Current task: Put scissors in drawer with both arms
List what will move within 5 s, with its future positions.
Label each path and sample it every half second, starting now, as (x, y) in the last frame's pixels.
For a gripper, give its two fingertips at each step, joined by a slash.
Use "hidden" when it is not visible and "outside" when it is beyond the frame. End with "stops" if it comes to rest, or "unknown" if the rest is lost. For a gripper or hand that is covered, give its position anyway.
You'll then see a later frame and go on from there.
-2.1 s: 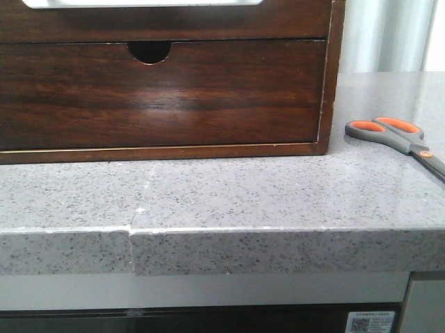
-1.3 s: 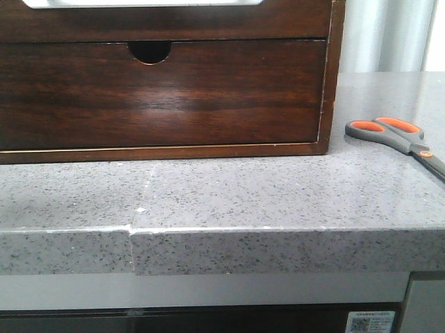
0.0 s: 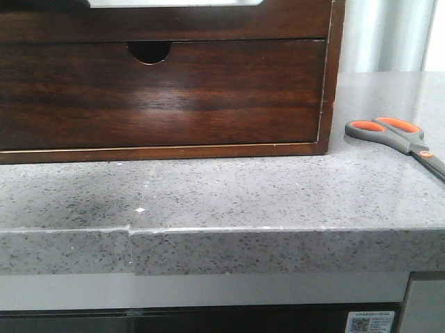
wooden drawer with white handle: (164, 19) (165, 20) (171, 22) (179, 24) (187, 28) (190, 32) stops
left gripper: (88, 7)/(83, 0) (83, 6)/(79, 0) (54, 6)/(49, 0) (14, 3)/(10, 0) outside outside outside outside outside outside outside
right gripper: outside outside outside outside outside outside outside outside outside (418, 138)/(444, 133) (400, 162)/(442, 156)

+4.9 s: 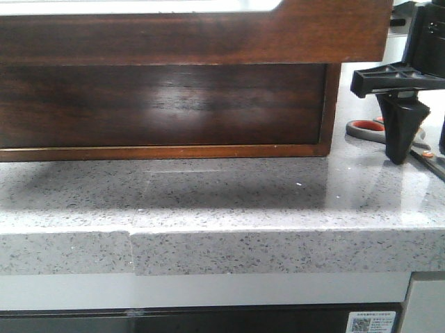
right gripper: (397, 162)/(444, 155) (410, 162)/(432, 157) outside outside outside outside outside outside outside outside outside

